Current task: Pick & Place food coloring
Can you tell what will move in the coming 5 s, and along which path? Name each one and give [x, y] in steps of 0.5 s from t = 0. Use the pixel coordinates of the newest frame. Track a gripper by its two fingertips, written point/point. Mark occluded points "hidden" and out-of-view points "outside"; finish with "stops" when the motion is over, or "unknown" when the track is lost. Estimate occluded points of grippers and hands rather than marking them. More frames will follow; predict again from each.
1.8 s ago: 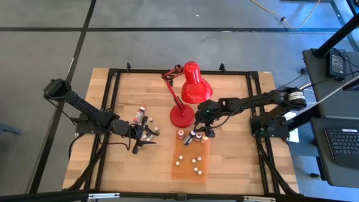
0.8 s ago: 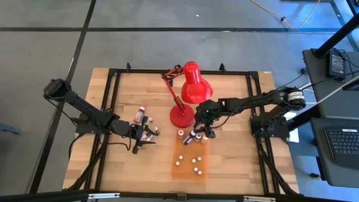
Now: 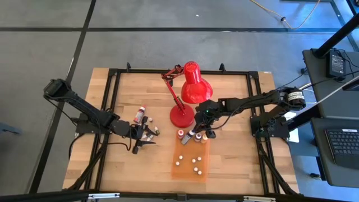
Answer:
robot's left gripper: [158, 137]/[156, 143] [158, 137]/[156, 143] [158, 137]/[156, 143] [158, 137]/[156, 143] [158, 136]/[156, 142] [158, 136]/[157, 142] [159, 131]/[158, 141] [161, 131]/[159, 144] [165, 123]/[165, 135] [183, 133]/[184, 145] [189, 145]/[191, 154]
robot's right gripper: [195, 131]/[194, 129] [194, 130]/[194, 130] [192, 130]/[192, 130] [192, 128]/[191, 124] [192, 137]/[190, 132] [202, 142]/[200, 136] [203, 140]/[202, 134] [213, 136]/[212, 130] [210, 120]/[210, 114] [216, 123]/[216, 117] [220, 128]/[218, 122]

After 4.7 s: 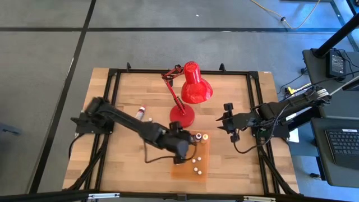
robot's left gripper: [187, 137]/[189, 148] [187, 145]/[189, 154] [187, 143]/[188, 152] [188, 143]/[186, 152] [188, 140]/[187, 149] [187, 141]/[187, 149] stops

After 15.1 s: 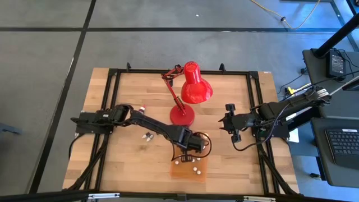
robot's left gripper: [189, 145]/[189, 145] [195, 145]/[195, 145] [198, 144]/[198, 144] [197, 145]/[197, 147] [195, 141]/[195, 149] [195, 141]/[195, 149] [192, 140]/[192, 147] [192, 140]/[192, 147] [191, 141]/[191, 146] [191, 142]/[191, 145] [192, 139]/[192, 143]

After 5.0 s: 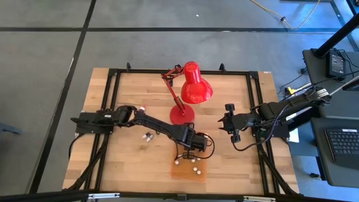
robot's left gripper: [192, 139]/[192, 143] [195, 136]/[195, 141] [197, 130]/[198, 134] [202, 133]/[203, 137] [202, 132]/[203, 136] [205, 131]/[205, 135] [204, 131]/[205, 135] [203, 131]/[204, 137] [179, 119]/[183, 126] [160, 117]/[166, 123] [171, 135]/[172, 143]
robot's right gripper: [219, 128]/[218, 122] [219, 128]/[218, 122] [212, 130]/[211, 123] [211, 134]/[209, 128] [212, 137]/[208, 126] [209, 138]/[205, 127] [208, 135]/[206, 130] [208, 136]/[206, 131] [208, 133]/[206, 128] [200, 133]/[197, 129] [198, 135]/[195, 132]

